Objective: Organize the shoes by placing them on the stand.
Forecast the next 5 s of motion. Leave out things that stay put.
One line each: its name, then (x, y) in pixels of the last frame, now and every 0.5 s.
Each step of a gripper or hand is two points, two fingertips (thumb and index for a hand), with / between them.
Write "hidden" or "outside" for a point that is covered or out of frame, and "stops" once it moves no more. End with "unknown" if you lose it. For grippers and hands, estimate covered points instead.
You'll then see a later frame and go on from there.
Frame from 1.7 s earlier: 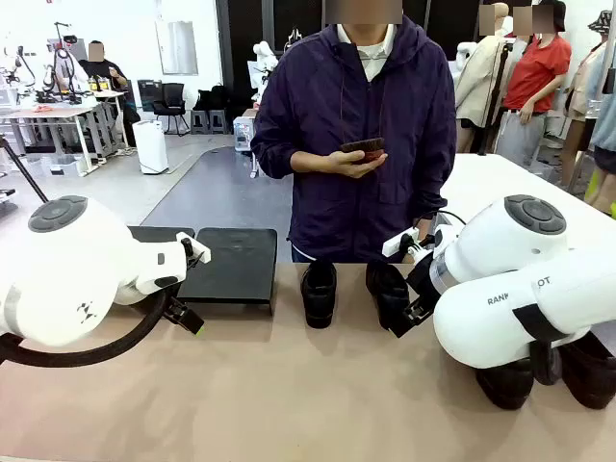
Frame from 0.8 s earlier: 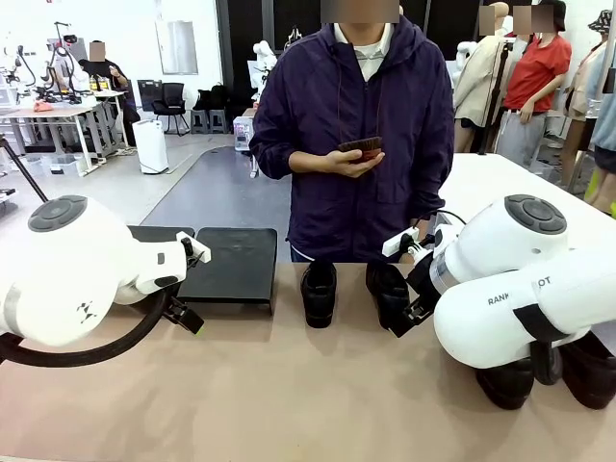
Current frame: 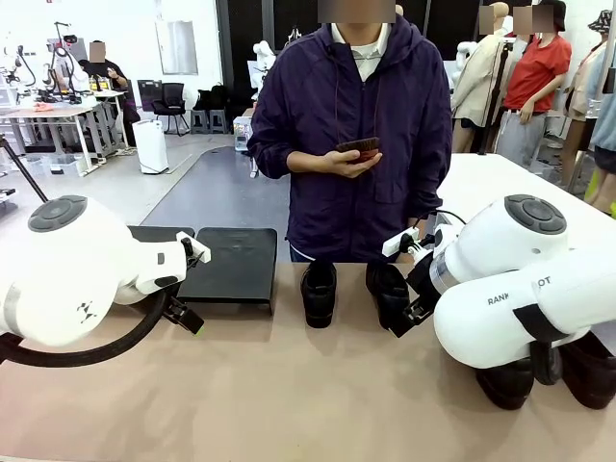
black leather shoe: (491, 354) (491, 354) (491, 354) (491, 354) (491, 354) (491, 354) (491, 354) (491, 354) (491, 352) (480, 316) (437, 240)
hand on the left: (359, 153)/(381, 154) (359, 153)/(382, 154) (359, 152)/(382, 153) (359, 152)/(381, 153) (358, 153)/(380, 153) (359, 154)/(381, 155) (355, 156)/(378, 158) (350, 159)/(372, 164) (350, 163)/(372, 169) (358, 163)/(381, 167) (361, 156)/(383, 160)
hand on the right: (398, 265)/(403, 277) (398, 265)/(403, 277) (397, 265)/(403, 277) (396, 264)/(402, 277) (393, 263)/(400, 275) (386, 254)/(392, 263) (438, 254)/(440, 271) (491, 310)/(506, 330) (512, 354)/(533, 371) (506, 314)/(519, 333) (455, 226)/(466, 260)
robot's left gripper: (197, 330)/(165, 310) (209, 335)/(178, 318) (143, 294)/(112, 288) (18, 276)/outside outside stops
robot's right gripper: (425, 308)/(394, 330) (431, 320)/(398, 339) (494, 282)/(457, 290) outside/(589, 260) outside outside outside outside outside outside outside

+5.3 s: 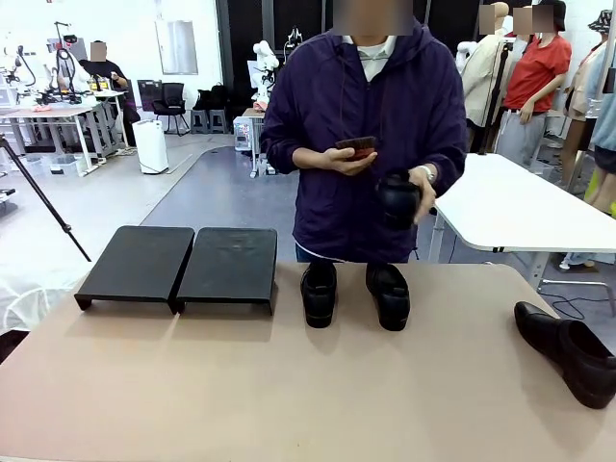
black leather shoe: (398, 199) (372, 185) (373, 186) (379, 187) (385, 187) (384, 186) (382, 187) (383, 189) (397, 193) (438, 233) (469, 303)
wooden shoe brush: (356, 148) (336, 146) (339, 143) (351, 153) (360, 157) (358, 158) (336, 143) (336, 145) (342, 147) (353, 150) (351, 157)
hand on the left: (353, 151)/(375, 154) (335, 150)/(357, 150) (336, 143)/(357, 147) (350, 156)/(371, 151) (359, 162)/(380, 151) (358, 163)/(379, 153) (332, 138)/(352, 151) (331, 143)/(351, 152) (338, 147)/(359, 154) (348, 149)/(369, 157) (344, 155)/(367, 165)
hand on the right: (408, 177)/(416, 220) (383, 164)/(390, 205) (384, 164)/(392, 206) (389, 165)/(398, 208) (396, 165)/(404, 210) (395, 164)/(404, 209) (393, 163)/(402, 209) (395, 166)/(404, 211) (408, 170)/(419, 215) (453, 212)/(466, 256) (492, 294)/(506, 329)
robot's right gripper: outside (530, 268)/(482, 263) (483, 246)/(434, 238) (546, 289)/(490, 276) (569, 300)/(511, 285) (535, 296)/(481, 284) (536, 296)/(482, 284) (568, 298)/(511, 284) (570, 296)/(514, 281) (573, 293)/(516, 280) (533, 277)/(480, 268)

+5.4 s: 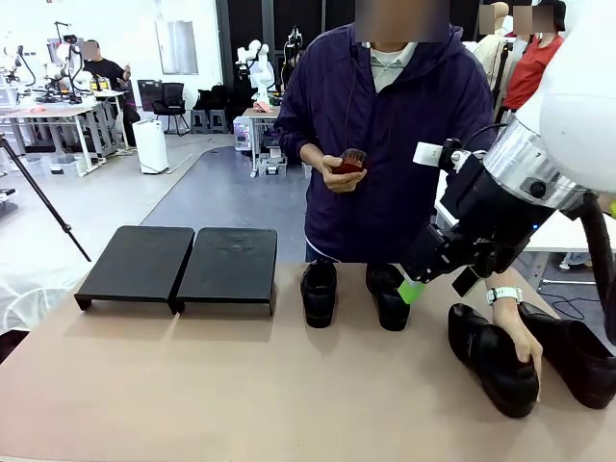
wooden shoe brush: (349, 163) (348, 158) (348, 147) (341, 138) (337, 135) (341, 136) (346, 137) (354, 136) (365, 134) (371, 134) (375, 135)
hand on the left: (342, 161)/(366, 171) (342, 156)/(365, 166) (342, 145)/(363, 154) (338, 136)/(357, 144) (335, 133)/(354, 140) (338, 134)/(357, 141) (343, 135)/(362, 142) (352, 134)/(370, 142) (363, 131)/(380, 141) (369, 132)/(387, 142) (372, 133)/(390, 143)
hand on the right: (524, 360)/(538, 388) (537, 330)/(551, 324) (418, 252)/(429, 259) (392, 255)/(400, 266) (391, 261)/(398, 273) (393, 261)/(400, 274) (396, 262)/(403, 275) (402, 262)/(409, 275) (418, 254)/(423, 265) (441, 233)/(439, 244) (455, 220)/(449, 231)
robot's right gripper: (458, 293)/(406, 296) outside/(585, 364) (595, 311)/(537, 305) (432, 271)/(383, 274) (406, 267)/(361, 269) (397, 272)/(355, 269) (367, 263)/(331, 254) (359, 282)/(322, 274) (356, 291)/(326, 288) (345, 289)/(333, 288) (336, 289)/(335, 289)

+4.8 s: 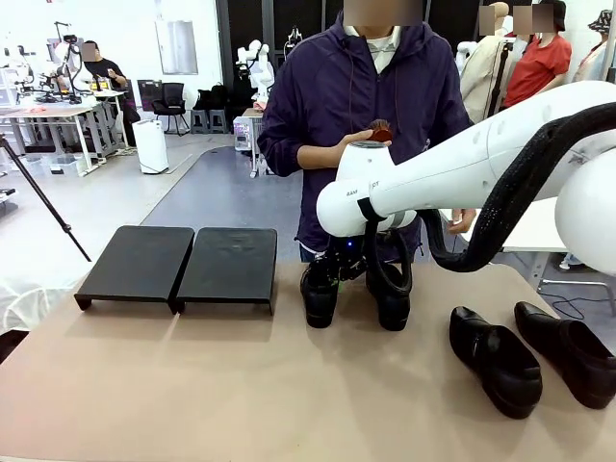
black leather shoe: (320, 294) (310, 291) (295, 290) (286, 314) (271, 346) (245, 387) (241, 393) stops
wooden shoe brush: (375, 135) (374, 136) hidden hidden hidden (369, 148) (368, 149) (368, 149) hidden hidden hidden
hand on the left: (372, 132)/(391, 142) (371, 134)/(389, 143) outside outside outside (364, 144)/(383, 158) (363, 145)/(382, 159) (361, 145)/(380, 158) (358, 143)/(377, 155) (354, 142)/(375, 152) (349, 140)/(370, 149)
hand on the right: (455, 220)/(449, 231) outside (598, 232)/(614, 237) (604, 296)/(614, 307) (608, 350)/(614, 366) (604, 356)/(614, 375) (603, 357)/(614, 376) (603, 357)/(614, 376) outside outside outside
robot's right gripper: (338, 289)/(336, 289) (329, 284)/(327, 284) (316, 279)/(314, 279) (324, 293)/(322, 293) (290, 337)/(287, 337) (259, 385)/(257, 385) (263, 393)/(251, 392) (271, 390)/(233, 385) (280, 373)/(222, 371) (320, 365)/(249, 375) (340, 369)/(274, 377)

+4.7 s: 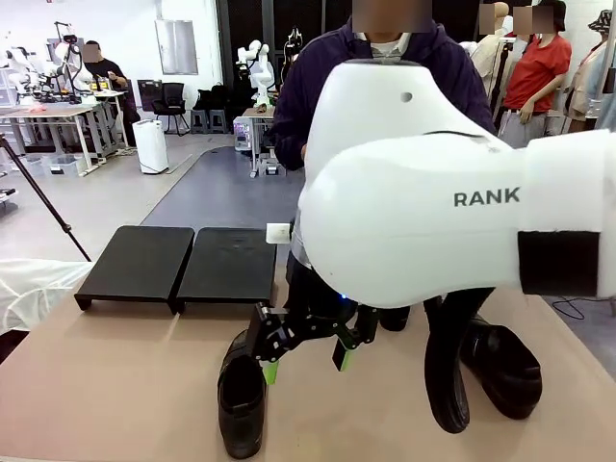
black leather shoe: hidden hidden (375, 191) (376, 190) (377, 189) (379, 188) (386, 187) (388, 185) stops
wooden shoe brush: hidden hidden (340, 137) (340, 137) (340, 137) (343, 137) (355, 139) (362, 149) stops
hand on the left: (352, 142)/(373, 151) (347, 138)/(368, 147) (338, 135)/(358, 142) (336, 135)/(356, 142) (337, 135)/(357, 143) (339, 135)/(360, 143) (351, 137)/(372, 143) (362, 151)/(382, 144) stops
hand on the right: outside outside (386, 170)/(390, 211) (387, 170)/(391, 211) (389, 170)/(392, 211) (392, 170)/(395, 211) (400, 169)/(402, 210) stops
robot's right gripper: (334, 369)/(266, 378) (340, 370)/(273, 377) (456, 347)/(393, 347) (563, 347)/(505, 333) (563, 347)/(505, 333) (585, 349)/(528, 332) outside/(586, 275) outside outside outside outside

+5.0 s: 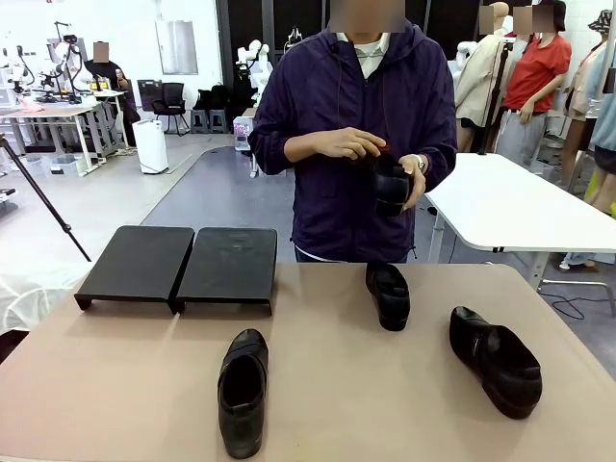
black leather shoe: (243, 394) (243, 394) (243, 394) (243, 394) (243, 394) (243, 394) (243, 393) (243, 392) (246, 390) (237, 367) (170, 303)
robot's left gripper: outside (193, 346)/(142, 340) (309, 342)/(258, 336) (308, 350)/(254, 355) (298, 370)/(245, 376) (298, 384)/(247, 388) (288, 389)/(252, 390) (275, 388)/(265, 389) (270, 385)/(268, 385) (270, 367)/(267, 367) (169, 300)/(167, 299)

